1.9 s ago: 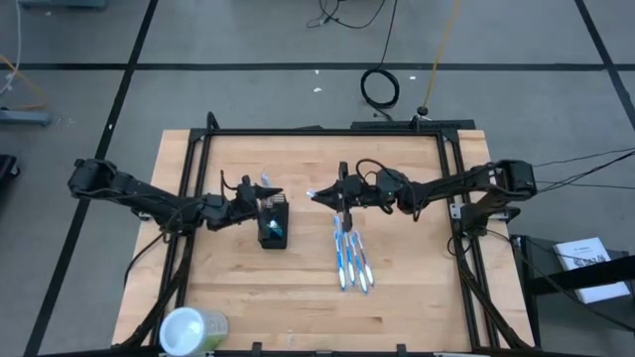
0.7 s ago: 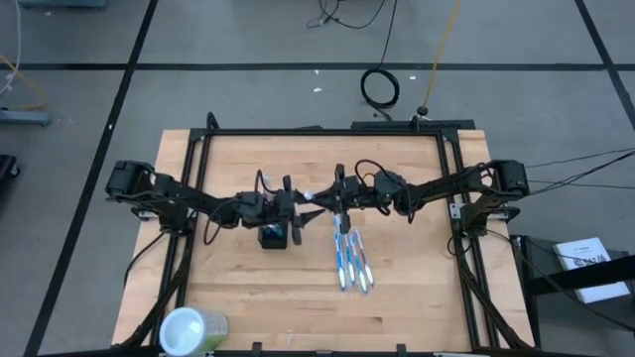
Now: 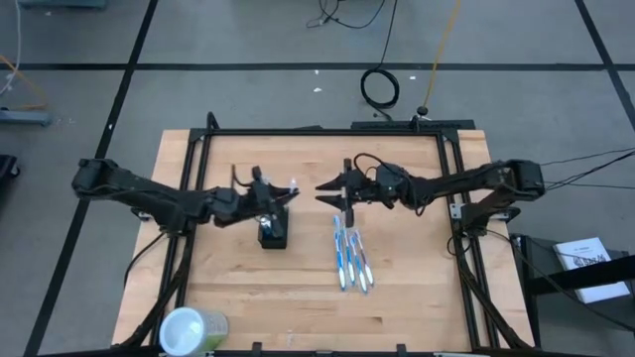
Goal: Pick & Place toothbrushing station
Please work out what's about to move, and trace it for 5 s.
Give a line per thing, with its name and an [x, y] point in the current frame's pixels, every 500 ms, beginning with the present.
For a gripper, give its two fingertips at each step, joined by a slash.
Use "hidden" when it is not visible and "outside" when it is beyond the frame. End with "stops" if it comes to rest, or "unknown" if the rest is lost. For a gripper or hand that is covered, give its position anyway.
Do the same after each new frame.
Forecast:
pink and white toothbrush: [293, 191] [268, 185] [274, 187] [277, 189] [274, 187] [276, 192] [278, 197] [277, 199] [275, 200] [273, 197] hidden
robot's left gripper: [298, 190]/[299, 191] [275, 180]/[275, 181] [282, 183]/[282, 183] [285, 185]/[287, 189] [278, 174]/[285, 186] [280, 181]/[287, 195] [284, 188]/[289, 202] [281, 193]/[287, 206] [278, 195]/[286, 207] [277, 183]/[286, 198] [267, 169]/[279, 183]
robot's right gripper: [315, 197]/[316, 189] [329, 191]/[330, 180] [330, 188]/[331, 177] [330, 191]/[331, 180] [342, 217]/[344, 205] [345, 222]/[348, 210] stops

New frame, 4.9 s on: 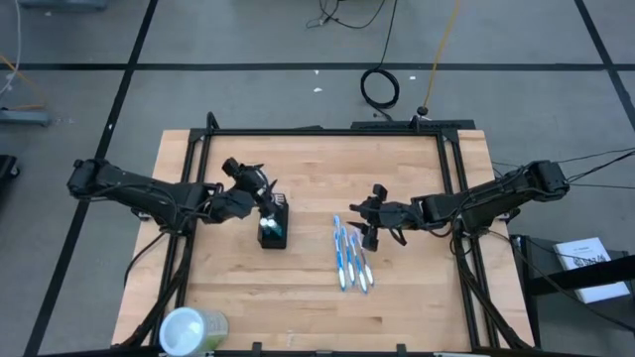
robot's left gripper: [264, 165]/[276, 179] [277, 201]/[283, 219] [275, 189]/[284, 204] [274, 181]/[284, 196] [273, 177]/[284, 192] [273, 178]/[283, 193] [273, 178]/[283, 193] [272, 178]/[283, 193] [275, 183]/[284, 198] [284, 182]/[294, 197] [309, 186]/[316, 202]
robot's right gripper: [348, 222]/[350, 210] [349, 222]/[352, 211] [348, 222]/[351, 211] [350, 232]/[352, 220] [360, 248]/[365, 239] [354, 249]/[360, 240] [354, 250]/[360, 242] [368, 239]/[372, 233] [370, 230]/[370, 230] [353, 207]/[353, 207] [330, 197]/[330, 197]

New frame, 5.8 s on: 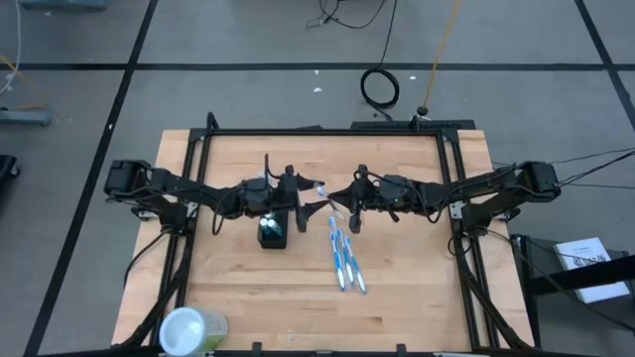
pink and white toothbrush: [329, 201] [329, 201] [308, 190] [273, 189] [271, 191] [273, 191] stops
robot's left gripper: [324, 184]/[329, 200] [327, 190]/[327, 191] [310, 180]/[310, 181] [272, 177]/[273, 178] [267, 179]/[268, 181] [276, 188]/[278, 189] [277, 189]/[280, 192] [272, 183]/[282, 191] [267, 173]/[280, 186] stops
robot's right gripper: [328, 195]/[328, 195] [328, 195]/[328, 195] [336, 200]/[338, 191] [351, 196]/[354, 185] [351, 195]/[354, 184] [351, 195]/[354, 184] [351, 195]/[354, 185] [351, 195]/[354, 185] [350, 199]/[353, 189] [351, 237]/[352, 227] [348, 252]/[352, 244]

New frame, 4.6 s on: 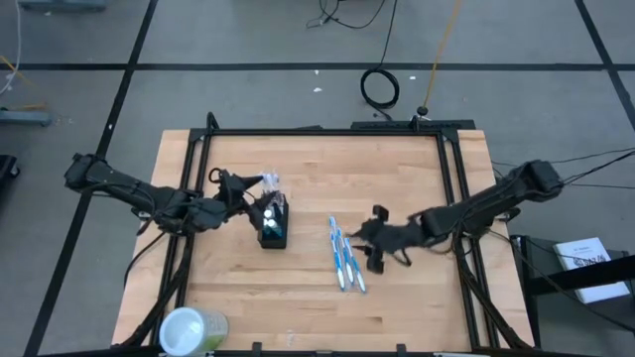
blue and white toothbrush: [354, 263] [354, 263] hidden hidden [339, 202] [329, 213] [327, 215] [328, 215] [328, 215] [324, 210] [320, 205]
robot's left gripper: [264, 177]/[276, 191] [265, 177]/[278, 190] [269, 177]/[282, 191] [268, 175]/[282, 189] [268, 173]/[282, 187] [294, 181]/[304, 197] [319, 195]/[325, 214] [311, 193]/[317, 213] [325, 204]/[327, 224] [327, 206]/[328, 213] [318, 202]/[318, 202]
robot's right gripper: [352, 245]/[354, 234] [348, 251]/[353, 244] [354, 239]/[359, 232] [355, 229]/[356, 227] [345, 210]/[345, 210] [324, 208]/[324, 208] [324, 212]/[324, 212] [327, 211]/[327, 211] [326, 210]/[326, 210] [326, 211]/[326, 211] [330, 215]/[330, 211]

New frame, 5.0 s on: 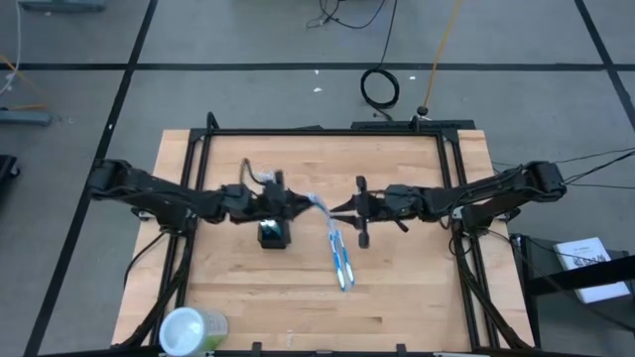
blue and white toothbrush: [320, 205] [288, 212] [258, 225] [260, 231] [263, 233] [265, 228] stops
light blue and white toothbrush: [345, 257] [345, 257] [345, 257] [345, 257] [345, 257] [345, 257] [345, 257] [345, 257] [350, 251] [353, 239] [342, 221]
robot's left gripper: [318, 202]/[318, 202] [274, 209]/[274, 209] [254, 219]/[254, 219] [258, 228]/[258, 228] [262, 230]/[264, 232] [258, 221]/[267, 232] [251, 204]/[264, 222] [255, 199]/[269, 218] [257, 200]/[271, 220] [258, 198]/[273, 217] [261, 193]/[276, 210]
robot's right gripper: [330, 215]/[330, 211] [344, 212]/[344, 203] [344, 211]/[344, 202] [343, 210]/[344, 202] [343, 210]/[344, 201] [343, 211]/[344, 203] [342, 225]/[343, 218] [338, 240]/[342, 231] [346, 241]/[350, 233] [348, 233]/[349, 231] [343, 214]/[343, 214]

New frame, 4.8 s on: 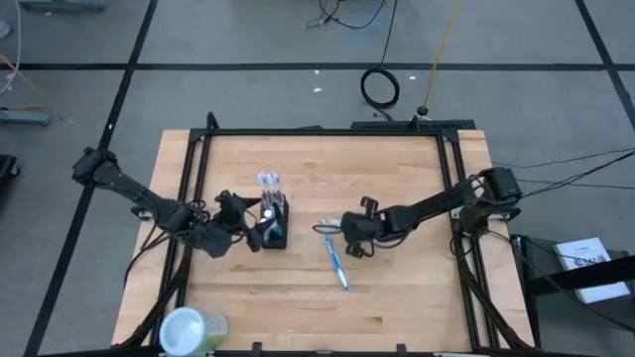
light blue and white toothbrush: [352, 228] [325, 210] [325, 212] [324, 214] [323, 214] [323, 213] [292, 211] [260, 224] [257, 227] [261, 228] [264, 229]
robot's left gripper: [262, 199]/[276, 217] [267, 189]/[283, 205] [304, 199]/[312, 224] [318, 197]/[323, 222] [319, 197]/[323, 218] [321, 203]/[322, 209] [299, 200]/[299, 201] [253, 215]/[253, 216] [254, 216]/[255, 217] [265, 225]/[265, 225] [265, 223]/[267, 227]
robot's right gripper: [348, 225]/[348, 225] [325, 207]/[325, 207] [322, 204]/[322, 204] [321, 211]/[321, 211] [321, 210]/[321, 210] [321, 210]/[321, 210] [330, 211]/[330, 204] [338, 209]/[339, 199] stops

